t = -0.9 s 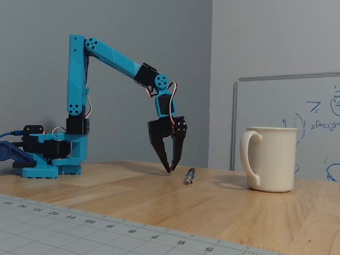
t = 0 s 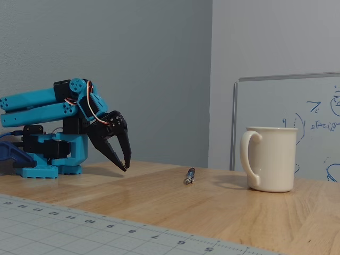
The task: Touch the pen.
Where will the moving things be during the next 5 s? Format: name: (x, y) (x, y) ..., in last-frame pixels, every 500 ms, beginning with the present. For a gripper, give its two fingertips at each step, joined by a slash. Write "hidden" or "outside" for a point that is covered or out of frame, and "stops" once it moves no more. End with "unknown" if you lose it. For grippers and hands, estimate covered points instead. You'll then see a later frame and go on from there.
blue and silver pen: (190, 176) (190, 176) (190, 176) (190, 176) (190, 176) (190, 176) (189, 176) (183, 175) (176, 175) stops
black gripper: (125, 171)/(127, 168) (138, 162)/(140, 159) (165, 144)/(167, 140) (189, 148)/(192, 145) (197, 157)/(199, 154) (196, 163)/(199, 161) (193, 169)/(196, 167) (191, 174)/(194, 172) (190, 175)/(192, 173) (175, 165)/(178, 163) (172, 162)/(175, 161)

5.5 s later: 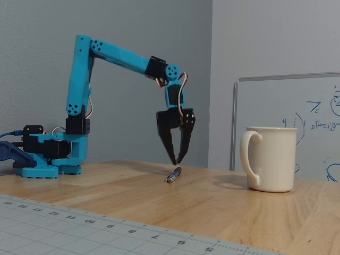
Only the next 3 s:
black gripper: (175, 165)/(178, 163) (172, 171)/(175, 169) (173, 171)/(176, 170) (176, 169)/(179, 168) (177, 170)/(181, 168) stops

